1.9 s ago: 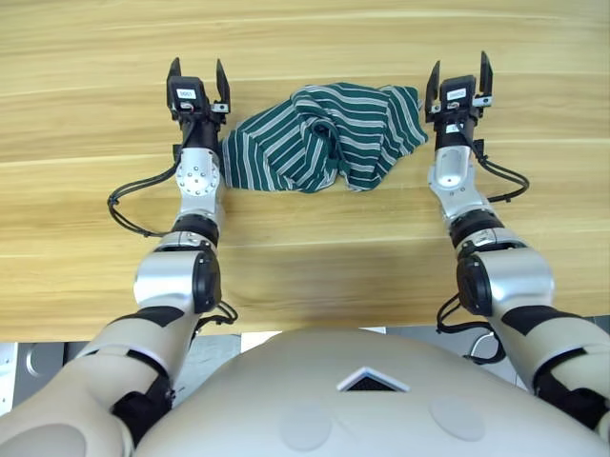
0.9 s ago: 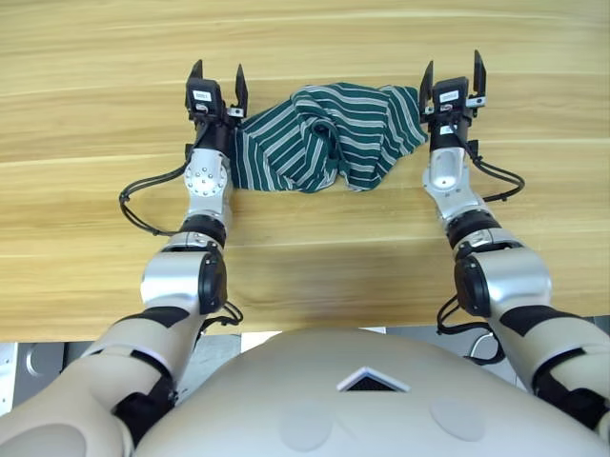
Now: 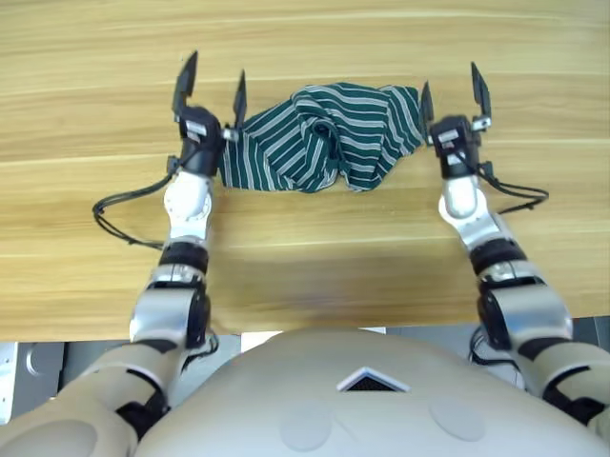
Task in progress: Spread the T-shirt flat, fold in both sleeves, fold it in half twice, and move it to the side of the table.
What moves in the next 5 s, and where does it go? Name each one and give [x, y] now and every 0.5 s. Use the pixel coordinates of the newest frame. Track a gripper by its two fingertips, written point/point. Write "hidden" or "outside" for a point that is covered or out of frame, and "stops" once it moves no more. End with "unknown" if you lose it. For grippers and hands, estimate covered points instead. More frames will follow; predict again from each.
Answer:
green striped T-shirt: [325, 140] [325, 140] [325, 140] [324, 140] [324, 141] [330, 149] [348, 171] [354, 172] [342, 143] [329, 114] [324, 119]
left gripper: [196, 50]/[243, 69] [285, 203]/[293, 234] [295, 176]/[299, 204] [295, 164]/[298, 186] [290, 162]/[292, 174] [276, 156]/[278, 164] [250, 147]/[253, 156] [235, 147]/[239, 156] [239, 159]/[242, 167] [242, 170]/[246, 177] [244, 197]/[246, 205]
right gripper: [426, 80]/[473, 62] [391, 205]/[402, 177] [385, 187]/[397, 160] [382, 176]/[392, 151] [381, 169]/[388, 147] [402, 163]/[407, 145] [456, 157]/[461, 145] [478, 158]/[483, 149] [453, 168]/[457, 159] [428, 177]/[431, 170] [421, 199]/[424, 190]

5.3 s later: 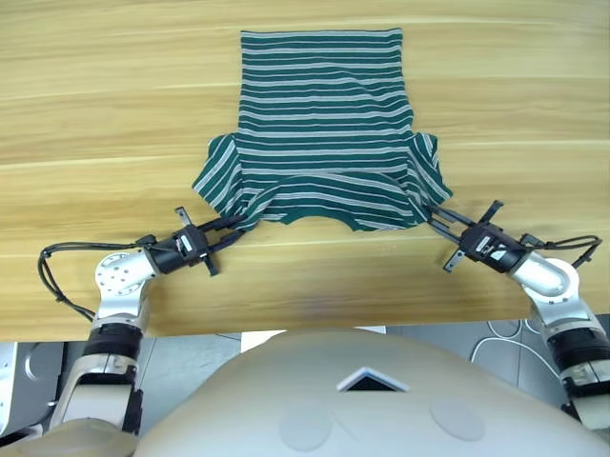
green striped T-shirt: [323, 136] [323, 138] [324, 134] [332, 158] [332, 160] [333, 161] [333, 161] [333, 161] [336, 159] [339, 158] [342, 158]
left gripper: [245, 218]/[246, 228] [203, 176]/[226, 206] [152, 81]/[191, 104] [182, 96]/[215, 121] [188, 154]/[207, 179] [196, 190]/[205, 212] [207, 192]/[211, 206] [217, 193]/[218, 200] [234, 167]/[234, 174] [263, 175]/[265, 187] [292, 183]/[295, 201]
right gripper: [425, 218]/[427, 207] [437, 212]/[458, 189] [313, 206]/[316, 185] [336, 259]/[335, 241] [355, 188]/[370, 159] [375, 136]/[401, 102] [396, 116]/[425, 82] [417, 95]/[448, 62] [418, 96]/[450, 63] [444, 95]/[476, 64] [470, 95]/[502, 66]

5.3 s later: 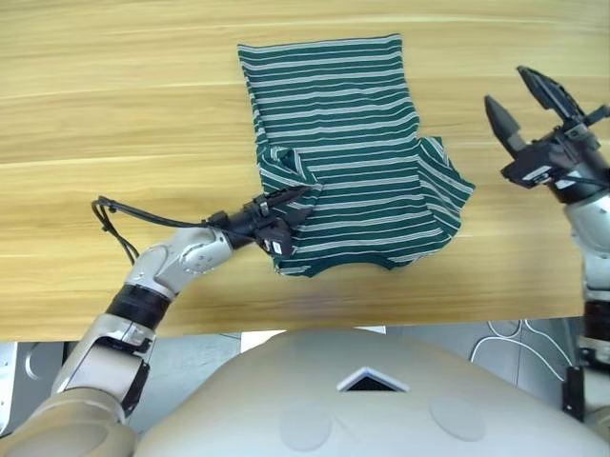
green striped T-shirt: [344, 157] [344, 157] [344, 157] [343, 157] [342, 155] [334, 152] [332, 152] [332, 153] [322, 154] stops
left gripper: [310, 188]/[313, 208] [282, 152]/[288, 175] [276, 143]/[286, 169] [277, 147]/[286, 171] [277, 149]/[287, 172] [284, 161]/[292, 185] [287, 166]/[295, 188] [295, 199]/[297, 221] [287, 183]/[294, 207] [241, 206]/[247, 236] [242, 222]/[240, 258]
right gripper: [486, 94]/[518, 67] [490, 193]/[499, 175] [457, 198]/[463, 176] [464, 180]/[463, 171] [450, 166]/[450, 158] [410, 173]/[410, 166] [383, 187]/[382, 179] [382, 189]/[391, 166] [411, 191]/[421, 168] [412, 221]/[417, 196] [394, 256]/[396, 229]

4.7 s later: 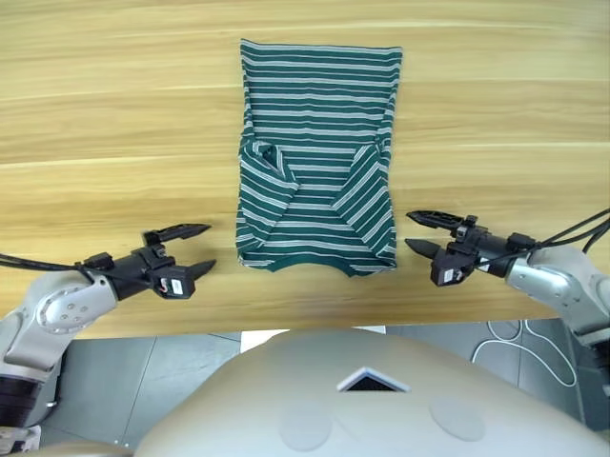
green striped T-shirt: [318, 156] [318, 156] [318, 156] [317, 160] [315, 180] [316, 185] [314, 150] [313, 128] [313, 128] [317, 147] [321, 166]
left gripper: [212, 226]/[216, 260] [255, 224]/[251, 258] [267, 239]/[264, 258] [270, 254]/[268, 262] [276, 278]/[273, 285] [273, 249]/[272, 256] [263, 149]/[265, 157] [252, 80]/[260, 93] [237, 55]/[259, 83] [268, 79]/[284, 110] [299, 104]/[308, 137]
right gripper: [404, 240]/[406, 214] [390, 262]/[391, 234] [386, 258]/[386, 235] [391, 251]/[391, 244] [396, 266]/[396, 260] [391, 240]/[392, 233] [384, 129]/[386, 121] [365, 61]/[373, 44] [331, 60]/[351, 21] [349, 95]/[373, 49] [368, 130]/[396, 78]

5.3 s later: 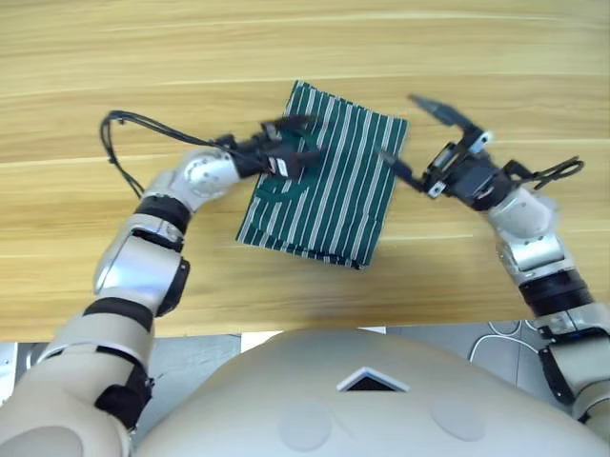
green striped T-shirt: [323, 177] [284, 158] [308, 190] [308, 190] [308, 190] [308, 189] [307, 187] [307, 172] [306, 145] [303, 135] [304, 132]
left gripper: [317, 118]/[323, 153] [291, 120]/[295, 148] [272, 70]/[296, 104] [246, 246]/[249, 276] [264, 244]/[264, 271] [274, 245]/[272, 265] [270, 248]/[269, 255] [262, 208]/[264, 216] [246, 134]/[250, 143] [215, 117]/[233, 134] [192, 74]/[233, 107]
right gripper: [379, 150]/[410, 95] [363, 140]/[391, 97] [366, 166]/[383, 131] [406, 228]/[405, 202] [386, 238]/[381, 212] [374, 243]/[367, 222] [371, 240]/[367, 232] [377, 202]/[376, 193] [366, 109]/[365, 98] [353, 83]/[363, 54] [354, 77]/[379, 45]

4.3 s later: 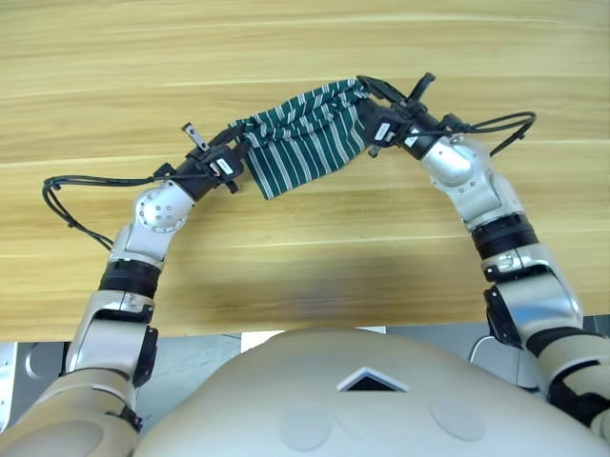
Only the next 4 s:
green striped T-shirt: [303, 137] [304, 132] [304, 132] [287, 134] [284, 133] [286, 133] [463, 99] [542, 127] [586, 172]
left gripper: [244, 127]/[251, 142] [173, 102]/[208, 123] [221, 31]/[272, 84] [313, 54]/[322, 116] [208, 19]/[243, 69] [79, 15]/[142, 22] [71, 32]/[132, 24] [133, 53]/[184, 48] [206, 74]/[245, 74]
right gripper: [356, 101]/[357, 76] [347, 55]/[373, 21] [365, 109]/[389, 82] [329, 118]/[344, 90] [330, 104]/[350, 75] [286, 125]/[307, 104] [459, 98]/[480, 89] [455, 87]/[480, 81] [392, 83]/[422, 77]

